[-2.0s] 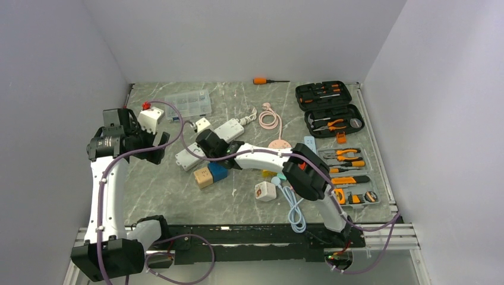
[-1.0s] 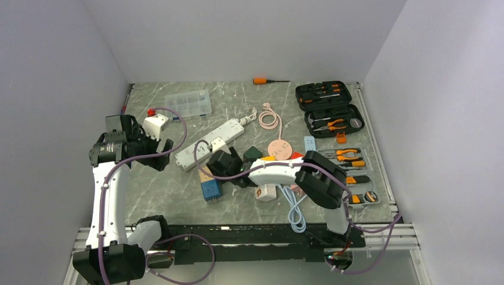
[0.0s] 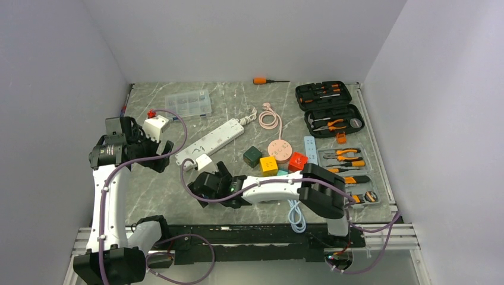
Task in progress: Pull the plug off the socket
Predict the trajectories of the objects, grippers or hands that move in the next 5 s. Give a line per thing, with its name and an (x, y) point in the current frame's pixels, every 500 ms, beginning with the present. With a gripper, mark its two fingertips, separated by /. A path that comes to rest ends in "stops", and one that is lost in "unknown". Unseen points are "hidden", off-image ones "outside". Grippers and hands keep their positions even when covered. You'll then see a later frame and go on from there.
robot's left gripper: (147, 151)/(168, 162) (147, 150)/(168, 162) (150, 151)/(170, 164) (179, 165)/(186, 190) (183, 166)/(187, 192) (182, 165)/(187, 191) (182, 165)/(187, 191) (191, 173)/(193, 199) (195, 174)/(197, 200) (195, 188)/(195, 194) (194, 182)/(194, 203)
robot's right gripper: (202, 194)/(221, 180) (204, 196)/(219, 183) (215, 197)/(227, 185) (216, 179)/(216, 179) (218, 200)/(227, 177) (219, 204)/(228, 183) (221, 199)/(227, 185) (220, 196)/(225, 181) (212, 205)/(215, 188) (214, 201)/(218, 185) (223, 205)/(227, 189)

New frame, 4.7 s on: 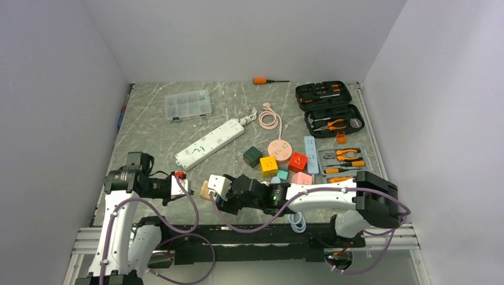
tan cube plug adapter: (208, 191) (202, 193) (196, 194) (194, 194) (192, 194) (192, 192) (190, 188) (188, 181) hidden hidden hidden
blue cube socket: (222, 197) (217, 197) (212, 197) (210, 197) (207, 197) (212, 196) (227, 197) (242, 194) hidden hidden hidden
robot's left gripper: (194, 192)/(194, 193) (193, 176)/(195, 202) (197, 179)/(196, 206) (199, 183)/(197, 209) (198, 187)/(197, 204) (199, 185)/(198, 203) (196, 181)/(195, 198) (192, 174)/(194, 190) (199, 172)/(202, 186) (202, 172)/(207, 183) (216, 174)/(220, 186)
robot's right gripper: (220, 204)/(225, 187) (215, 204)/(219, 187) (207, 209)/(208, 191) (201, 207)/(202, 189) (201, 206)/(201, 188) (203, 205)/(204, 187) (225, 212)/(226, 194) (237, 206)/(243, 191) (241, 192)/(253, 183) (240, 179)/(254, 173) (237, 173)/(259, 165)

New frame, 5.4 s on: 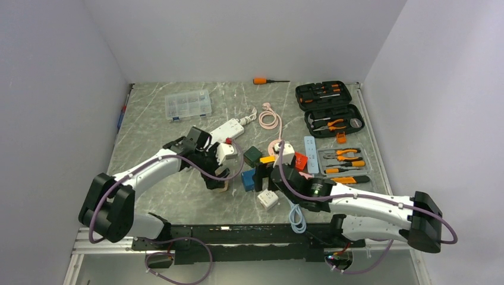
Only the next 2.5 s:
robot's left gripper: (218, 168)/(224, 186) (189, 134)/(204, 148) (137, 137)/(159, 139) (145, 149)/(166, 148) (154, 144)/(175, 146) (161, 143)/(182, 147)
robot's right gripper: (254, 176)/(276, 170) (281, 148)/(305, 149) (313, 123)/(336, 132) (342, 130)/(362, 143) (337, 134)/(358, 145) (326, 142)/(348, 148)

